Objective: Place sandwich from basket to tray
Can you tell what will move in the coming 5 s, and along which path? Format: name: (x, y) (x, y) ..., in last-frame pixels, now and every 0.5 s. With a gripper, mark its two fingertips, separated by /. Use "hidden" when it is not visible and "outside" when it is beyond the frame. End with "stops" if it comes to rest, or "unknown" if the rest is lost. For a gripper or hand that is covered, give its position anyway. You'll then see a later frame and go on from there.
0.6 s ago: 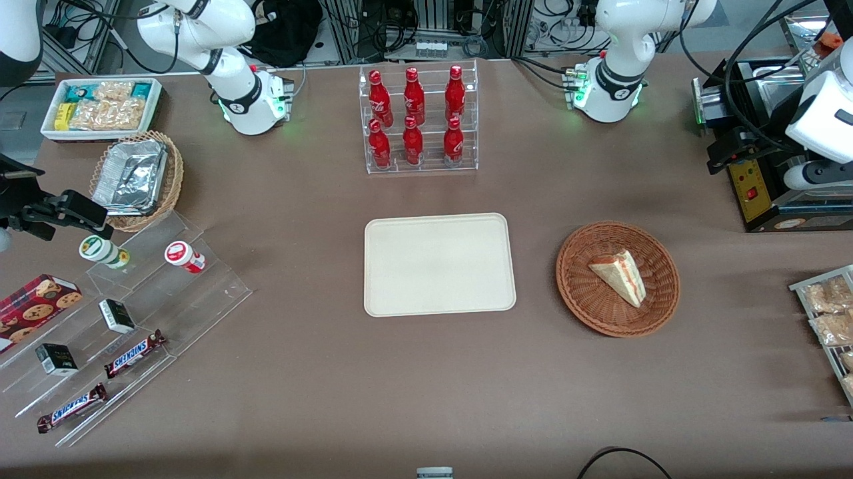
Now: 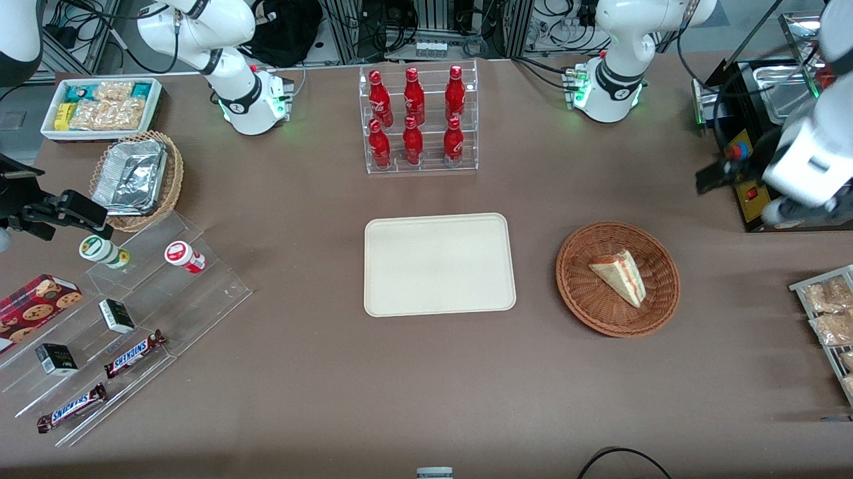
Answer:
triangular sandwich: (620, 277) (620, 277) (620, 277) (620, 277) (626, 270) (633, 262) (562, 253) (501, 255) (456, 262) (438, 264) (436, 264)
gripper: (702, 187)/(756, 180) (653, 261)/(691, 244) (629, 272)/(654, 246) (612, 279)/(634, 254) (613, 278)/(625, 264) (635, 257)/(639, 253) (561, 228)/(567, 226) (472, 226)/(478, 225) (442, 245)/(447, 244) (435, 250)/(440, 250) (428, 251)/(446, 250)

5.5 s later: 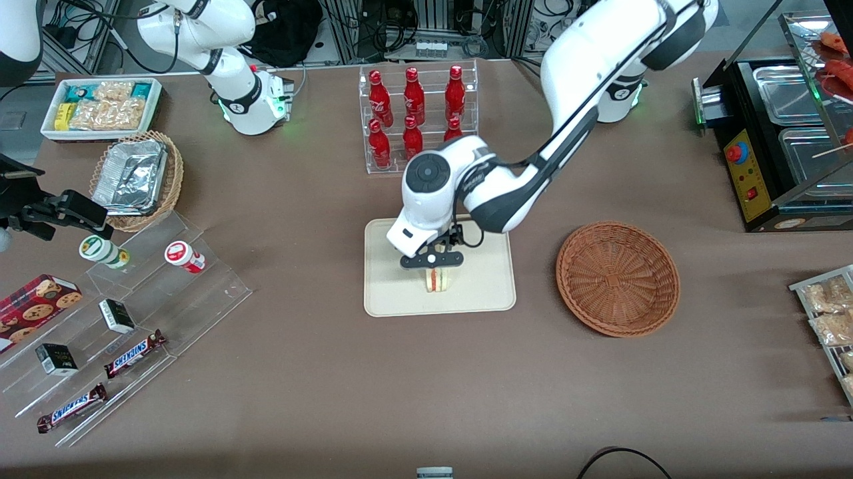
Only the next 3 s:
gripper: (411, 251)/(448, 248) (459, 237)/(502, 226) (573, 211)/(620, 189) (656, 181)/(709, 162) (718, 165)/(774, 155) (724, 175)/(782, 166) (727, 183)/(785, 174)

